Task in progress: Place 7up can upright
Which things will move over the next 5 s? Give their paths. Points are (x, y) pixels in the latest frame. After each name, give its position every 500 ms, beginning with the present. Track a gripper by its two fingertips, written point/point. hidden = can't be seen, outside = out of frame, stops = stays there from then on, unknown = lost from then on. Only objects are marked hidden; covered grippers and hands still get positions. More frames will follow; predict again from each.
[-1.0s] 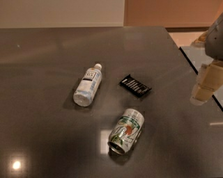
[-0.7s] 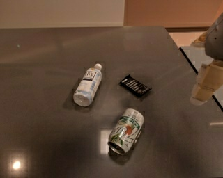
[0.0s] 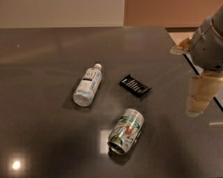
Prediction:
white and green 7up can: (126, 131) (126, 131) (126, 131) (126, 131) (126, 131) (126, 131) (125, 132) (124, 130) (125, 126) (126, 117) (129, 112)
robot gripper with beige fingers: (171, 52)/(190, 115) (146, 62)/(181, 130) (125, 76)/(171, 140) (109, 92)/(164, 147) (103, 105)/(162, 154) (100, 115)/(159, 159) (104, 122)/(146, 152) (109, 125)/(135, 144) (110, 120)/(134, 140) (113, 110)/(135, 132) (117, 101)/(135, 127)

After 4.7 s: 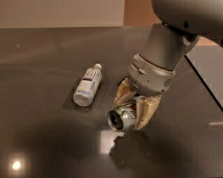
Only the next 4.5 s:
white and green 7up can: (127, 114) (129, 111) (131, 107) (133, 105) (135, 107) (138, 109) (139, 110) (140, 111) (139, 111) (138, 110)
robot gripper with beige fingers: (114, 107)/(135, 130) (119, 98)/(134, 126) (124, 91)/(133, 122) (129, 87)/(132, 119) (135, 88)/(134, 120) (138, 91)/(137, 121) (140, 92)/(138, 122) (141, 94)/(138, 122) (136, 91)/(148, 134) (131, 88)/(157, 145)

